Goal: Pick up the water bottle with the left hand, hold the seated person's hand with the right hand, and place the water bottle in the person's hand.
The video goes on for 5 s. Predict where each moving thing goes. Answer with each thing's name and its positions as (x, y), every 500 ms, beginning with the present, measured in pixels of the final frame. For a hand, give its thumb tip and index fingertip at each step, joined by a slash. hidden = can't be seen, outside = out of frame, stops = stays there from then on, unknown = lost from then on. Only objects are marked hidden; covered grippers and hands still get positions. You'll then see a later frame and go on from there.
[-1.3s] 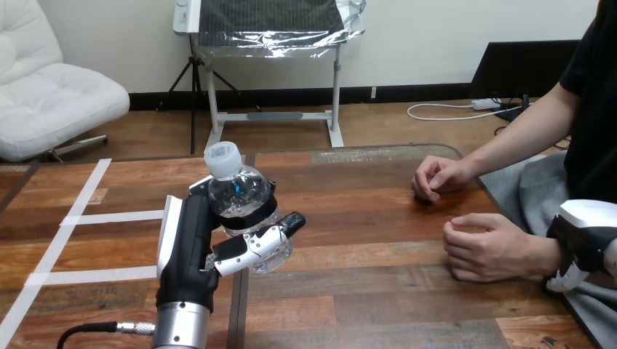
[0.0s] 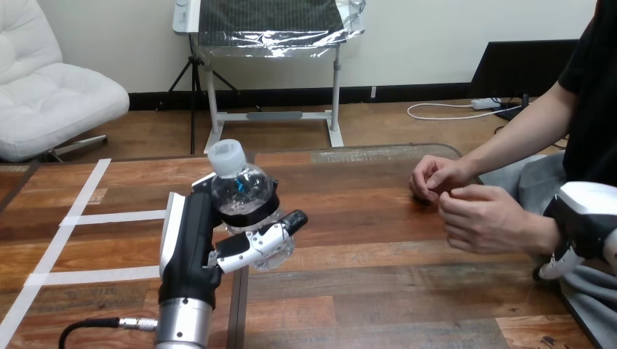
clear water bottle with black band: (250, 206) (276, 196) (301, 185) (327, 175) (352, 171) (357, 154) (362, 144) (367, 146) (372, 148) (377, 149) (388, 158)
left robot hand: (304, 217)/(276, 183) (328, 209)/(301, 173) (353, 201)/(326, 163) (378, 194)/(352, 154) (404, 191)/(380, 151) (412, 174)/(387, 138) (417, 164)/(392, 126) (422, 166)/(398, 129) (427, 169)/(403, 131) (432, 172)/(409, 133) (441, 186)/(416, 135)
right robot hand: (540, 275)/(547, 207) (519, 266)/(525, 198) (499, 257)/(503, 188) (479, 251)/(482, 182) (464, 256)/(467, 188) (455, 257)/(458, 185) (456, 254)/(459, 181) (460, 255)/(462, 182) (464, 255)/(466, 183) (469, 256)/(469, 183) (475, 263)/(469, 185)
human hand (person's own right) on the left: (430, 185)/(432, 200) (428, 184)/(427, 197) (426, 182)/(422, 195) (426, 181)/(420, 193) (433, 182)/(425, 191) (433, 182)/(424, 189) stops
human hand (person's own left) on the right: (452, 192)/(441, 198) (427, 191)/(412, 208) (403, 190)/(383, 219) (383, 188)/(358, 230) (384, 185)/(349, 245) (371, 181)/(326, 220) (374, 177)/(339, 203) (379, 179)/(344, 205) (383, 180)/(348, 207) (388, 181)/(352, 209) (395, 188)/(361, 216)

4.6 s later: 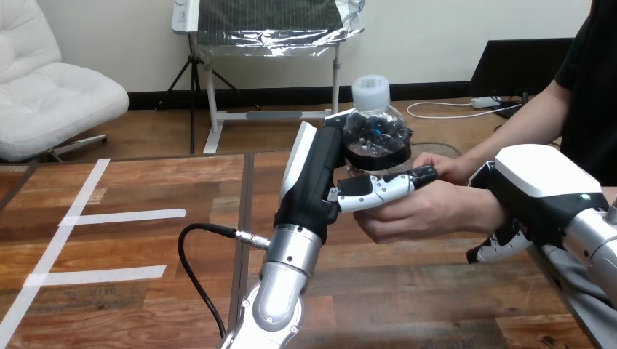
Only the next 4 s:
clear water bottle with black band: (378, 150) (390, 160) (408, 172) (414, 165) (416, 163) (418, 171) (430, 184) (447, 195) (465, 205)
left robot hand: (434, 173)/(411, 134) (443, 189)/(417, 135) (464, 201)/(420, 120) (464, 185)/(405, 97) (460, 178)/(399, 91) (459, 177)/(397, 89) (442, 176)/(385, 93) (399, 177)/(358, 104) (357, 177)/(331, 116)
right robot hand: (469, 256)/(469, 183) (476, 264)/(469, 186) (475, 262)/(452, 179) (476, 264)/(453, 173) (478, 266)/(457, 172) (479, 266)/(458, 171) (472, 253)/(457, 162) (454, 222)/(453, 144) (436, 191)/(449, 125)
human hand (person's own right) on the left: (428, 178)/(418, 187) (426, 179)/(420, 190) (430, 179)/(422, 191) (430, 179)/(422, 191) (430, 179)/(422, 191) (430, 180)/(422, 192) (430, 180)/(423, 194) (431, 180)/(425, 196) (431, 179)/(426, 198)
human hand (person's own left) on the right: (389, 182)/(354, 210) (397, 190)/(362, 218) (413, 200)/(374, 225) (419, 197)/(380, 221) (423, 194)/(382, 218) (428, 197)/(388, 219) (439, 204)/(403, 223) (452, 214)/(422, 230) (465, 224)/(442, 236)

